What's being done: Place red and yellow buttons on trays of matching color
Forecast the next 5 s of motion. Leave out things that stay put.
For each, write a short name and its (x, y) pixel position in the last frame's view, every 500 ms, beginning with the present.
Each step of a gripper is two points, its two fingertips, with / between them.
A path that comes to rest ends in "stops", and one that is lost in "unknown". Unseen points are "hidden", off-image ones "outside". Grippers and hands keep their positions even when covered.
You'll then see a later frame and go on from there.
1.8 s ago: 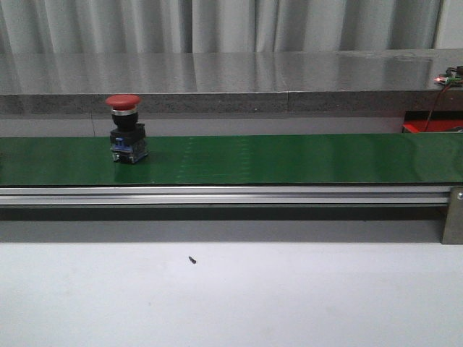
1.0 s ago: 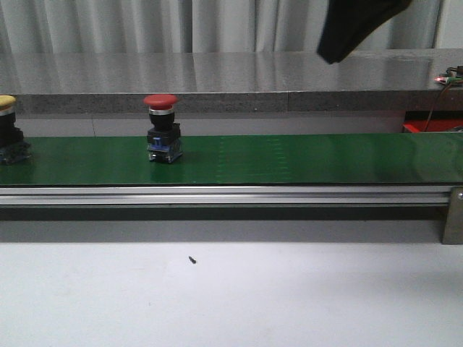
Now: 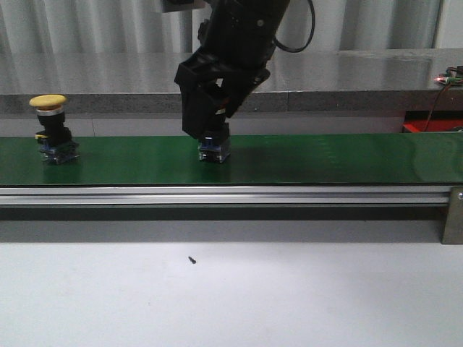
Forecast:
red push button: (214, 128) (247, 95) (446, 52) hidden hidden hidden hidden hidden hidden hidden hidden
yellow push button: (54, 129) (80, 129) (102, 129) (127, 129) (152, 129) (177, 128) (205, 128) (230, 127) (255, 127) (275, 127) (300, 109)
robot's right gripper: (185, 126)/(213, 113) (227, 83)/(246, 78) (427, 44)/(448, 42) outside outside outside (447, 53)/outside (341, 73)/(366, 64) (270, 136)/(293, 121) (257, 127)/(280, 113) (263, 119)/(279, 112)

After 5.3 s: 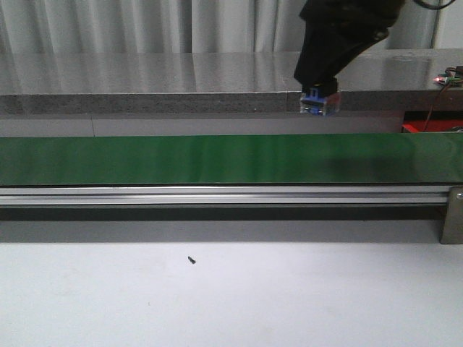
robot's right gripper: (297, 76)/(315, 71) (461, 66)/outside outside outside outside outside outside outside outside stops

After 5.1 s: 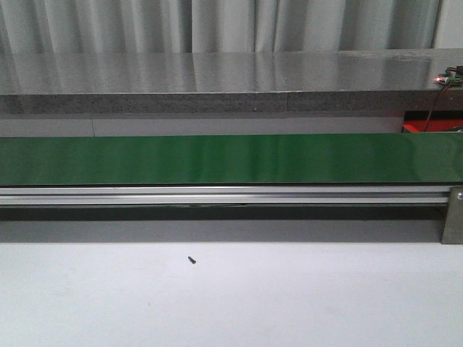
yellow push button: hidden hidden hidden hidden hidden hidden hidden hidden (2, 137) (21, 136) (44, 136)

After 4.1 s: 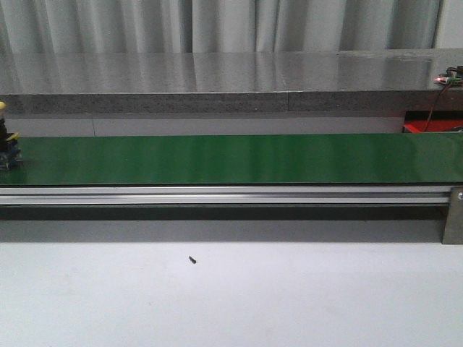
yellow push button: (2, 137) (25, 136) (49, 136) (73, 135) (103, 135) (123, 135) (148, 134) (176, 134) (204, 134) (232, 134) (293, 107)
red push button: hidden hidden hidden hidden hidden hidden hidden hidden hidden (39, 132) (64, 131)
robot's right gripper: outside outside outside outside outside outside outside (424, 39)/(433, 40) (275, 40)/(321, 45) (239, 109)/(271, 101) (240, 134)/(260, 127)

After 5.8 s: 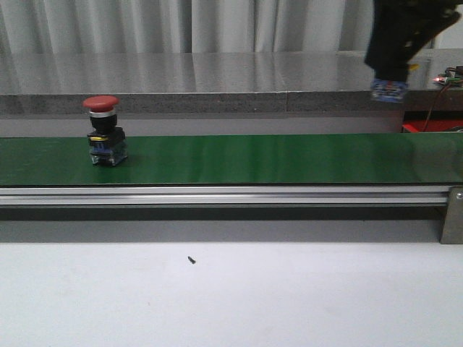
red push button: (106, 131) (132, 131) (157, 130) (182, 130) (203, 130) (227, 130) (254, 129) (280, 129) (306, 129) (326, 127) (342, 124)
robot's right gripper: (374, 60)/(394, 58) outside outside outside outside outside outside (432, 75)/(462, 65) (382, 93)/(417, 80) (347, 132)/(378, 123) (334, 137)/(363, 130)

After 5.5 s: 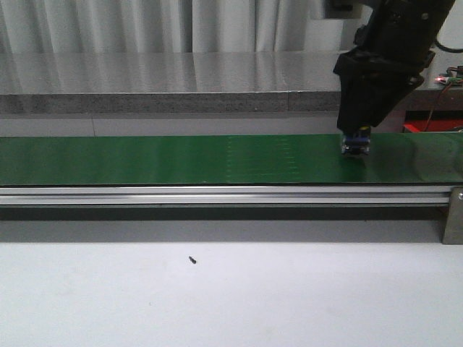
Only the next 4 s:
robot's right gripper: (341, 125)/(361, 120) outside outside outside outside outside outside outside outside

